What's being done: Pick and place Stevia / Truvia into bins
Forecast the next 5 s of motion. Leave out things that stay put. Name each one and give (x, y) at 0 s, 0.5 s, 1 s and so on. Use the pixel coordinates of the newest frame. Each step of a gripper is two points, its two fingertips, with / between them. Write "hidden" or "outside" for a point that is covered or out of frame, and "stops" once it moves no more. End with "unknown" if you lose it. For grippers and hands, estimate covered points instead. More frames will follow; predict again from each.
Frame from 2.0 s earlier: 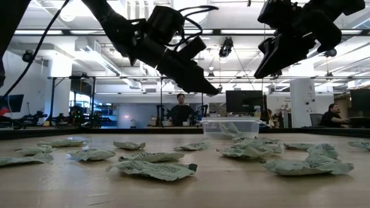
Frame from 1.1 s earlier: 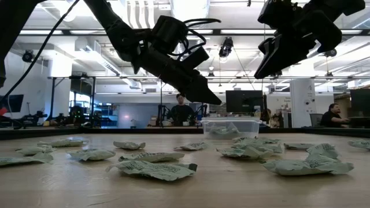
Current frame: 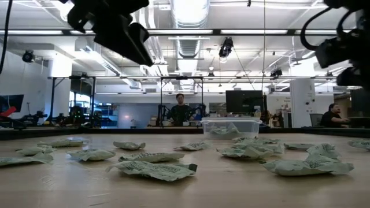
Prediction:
green sweetener packet: hidden hidden hidden hidden (367, 138) (304, 97) (272, 94) (251, 102) (238, 123) (237, 131) (237, 132)
robot's left gripper: (150, 65)/(144, 64) (132, 85)/(124, 83) (131, 84)/(122, 82) (132, 83)/(124, 81) (132, 83)/(124, 81) (137, 79)/(129, 76) (146, 71)/(139, 68) (146, 72)/(139, 69) (147, 71)/(140, 68) (99, 109)/(92, 111) (79, 126)/(71, 130)
robot's right gripper: outside outside outside outside outside (299, 96)/(299, 96) (253, 84)/(253, 84) (242, 98)/(243, 98) (237, 115)/(238, 114) (235, 104)/(234, 103) (236, 102)/(234, 101)

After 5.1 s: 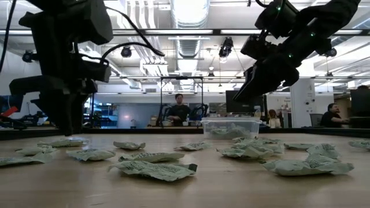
green sweetener packet: (71, 141) (71, 140) (74, 138) (132, 106) (180, 68) (208, 81) (219, 95) (226, 127) stops
robot's left gripper: (78, 129)/(70, 133) (69, 138)/(62, 142) (70, 139)/(70, 139) (137, 108)/(137, 108) (182, 65)/(182, 65) (208, 83)/(209, 84) (216, 100)/(217, 100) (214, 102)/(219, 102) (207, 95)/(210, 94) (198, 58)/(196, 52) (174, 64)/(166, 55)
robot's right gripper: (237, 101)/(234, 101) (237, 101)/(235, 100) (238, 99)/(235, 99) (266, 69)/(258, 75) (299, 70)/(287, 77) (298, 70)/(286, 77) (299, 72)/(288, 78) (292, 78)/(283, 83) (279, 103)/(276, 104) (281, 138)/(278, 136) (275, 142)/(273, 141)

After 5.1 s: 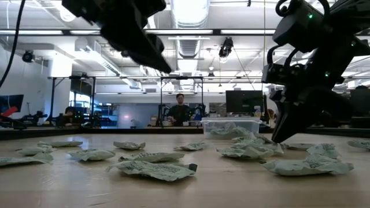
green sweetener packet: (268, 141) (269, 142) (269, 142) (271, 141) (271, 131) (252, 101) (240, 106) (236, 128) stops
robot's left gripper: (167, 72)/(158, 62) (159, 77)/(148, 66) (157, 79)/(147, 69) (157, 81)/(146, 72) (154, 86)/(144, 78) (155, 86)/(144, 78) (157, 84)/(146, 76) (168, 88)/(160, 86) (197, 119)/(191, 123) (199, 143)/(194, 147) (196, 146)/(193, 149)
robot's right gripper: (275, 143)/(275, 143) (279, 128)/(279, 128) (272, 120)/(271, 120) (271, 143)/(267, 139) (273, 133)/(272, 133) (249, 94)/(249, 94) (237, 105)/(237, 104) (236, 97)/(235, 97) (270, 92)/(261, 98) (275, 90)/(265, 96) (275, 90)/(265, 96)

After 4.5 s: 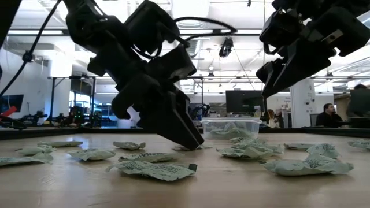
green sweetener packet: (193, 147) (191, 147) (189, 145) (196, 132) (209, 99) (215, 93) (216, 115) (216, 127) stops
robot's left gripper: (199, 143)/(194, 147) (196, 146)/(193, 149) (195, 147)/(193, 148) (200, 138)/(200, 138) (216, 86)/(216, 87) (217, 93)/(217, 93) (220, 101)/(221, 101) (218, 95)/(223, 95) (197, 83)/(198, 81) (163, 76)/(160, 72) (161, 71)/(160, 68)
robot's right gripper: (275, 90)/(265, 96) (275, 90)/(265, 96) (275, 90)/(266, 95) (274, 90)/(266, 95) (273, 89)/(264, 94) (272, 88)/(263, 93) (271, 87)/(263, 92) (271, 105)/(264, 108) (250, 127)/(246, 126) (255, 140)/(252, 138) (258, 141)/(257, 141)

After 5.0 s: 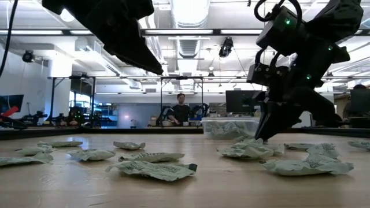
green sweetener packet: (249, 140) (241, 115) (236, 103) (236, 114) (236, 125) stops
green sweetener packet: (129, 146) (129, 146) (129, 146) (129, 146) (129, 146) (129, 146) (129, 146) (129, 145) (163, 117) (197, 98) (221, 103)
robot's left gripper: (161, 71)/(160, 68) (156, 80)/(154, 79) (155, 81)/(154, 81) (157, 80)/(155, 79) (146, 92)/(143, 93) (140, 116)/(129, 114) (140, 146)/(127, 149) (139, 146)/(134, 148) (161, 128)/(161, 128) (203, 86)/(203, 86) (223, 102)/(223, 102)
robot's right gripper: (258, 141)/(257, 141) (249, 120)/(249, 120) (241, 106)/(241, 106) (240, 109)/(241, 108) (238, 108)/(239, 105) (247, 84)/(243, 87) (258, 76)/(252, 79) (257, 77)/(253, 80) (260, 81)/(256, 83) (260, 81)/(256, 83) (263, 85)/(259, 87)

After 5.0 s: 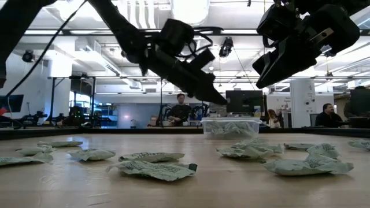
green sweetener packet: (221, 103) (223, 124) stops
green sweetener packet: (301, 147) (301, 147) (301, 147) (301, 147) (301, 147) (297, 147) (295, 145) (292, 143) (264, 99) (246, 99) (241, 119)
robot's left gripper: (223, 102)/(223, 102) (221, 106)/(223, 107) (210, 92)/(214, 94) (192, 93)/(191, 94) (186, 93)/(184, 93) stops
robot's right gripper: (263, 85)/(259, 87) (265, 87)/(261, 89) (296, 105)/(291, 107) (314, 113)/(308, 115) (316, 138)/(310, 138) (314, 151)/(308, 149) (302, 148)/(298, 146) (302, 146)/(302, 146) (273, 101)/(273, 101) (253, 95)/(253, 95) (245, 112)/(245, 112)

